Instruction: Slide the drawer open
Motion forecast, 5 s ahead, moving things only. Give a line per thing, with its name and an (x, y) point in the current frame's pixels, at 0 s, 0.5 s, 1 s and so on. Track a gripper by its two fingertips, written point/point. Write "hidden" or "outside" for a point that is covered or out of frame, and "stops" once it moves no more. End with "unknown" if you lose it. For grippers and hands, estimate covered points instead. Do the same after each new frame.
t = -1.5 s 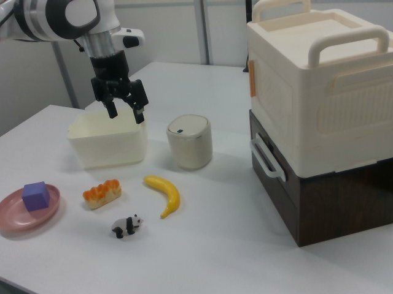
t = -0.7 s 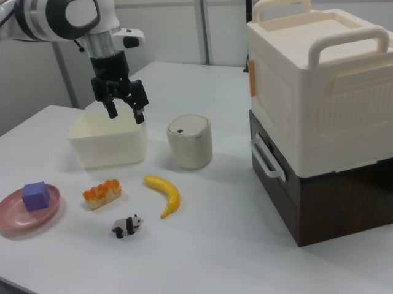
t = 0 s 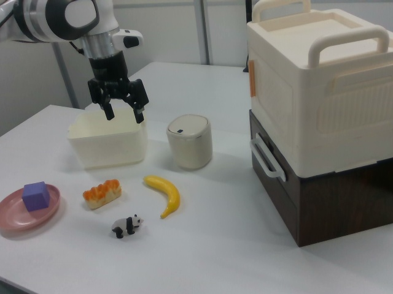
gripper: (140, 122)/(113, 119) (141, 123)/(113, 121) (143, 124)/(114, 122) (156, 128)/(126, 128) (180, 137)/(149, 140) (190, 135)/(159, 142) (202, 136)/(170, 145) (215, 139)/(184, 150) (238, 144)/(208, 157) (258, 144)/(231, 161) (261, 149)/(239, 164)

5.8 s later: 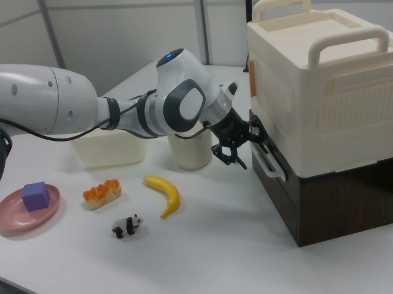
dark wooden drawer with white handle: (275, 162) (275, 162) (275, 162) (274, 162) (272, 163) (270, 164) (267, 165) (264, 166) (260, 167) (258, 168) (257, 169)
gripper: (266, 152)/(247, 166) (264, 158)/(254, 165) (265, 157)/(256, 164) (263, 159)/(259, 162) (262, 159)/(259, 162) (258, 160)/(254, 163) (250, 162)/(246, 165) (241, 164)/(237, 166) (237, 165)/(233, 168) (233, 166)/(229, 168) (229, 160)/(214, 169)

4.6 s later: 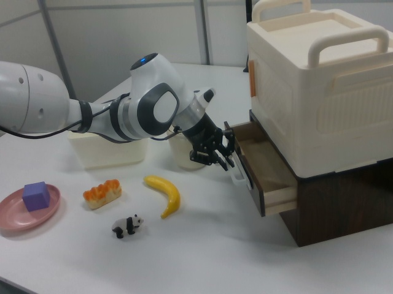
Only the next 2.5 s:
gripper: (233, 165)/(228, 168) (228, 159)/(209, 170) (203, 150)/(176, 160) (188, 138)/(159, 142) (168, 127)/(141, 127) (148, 122)/(122, 116)

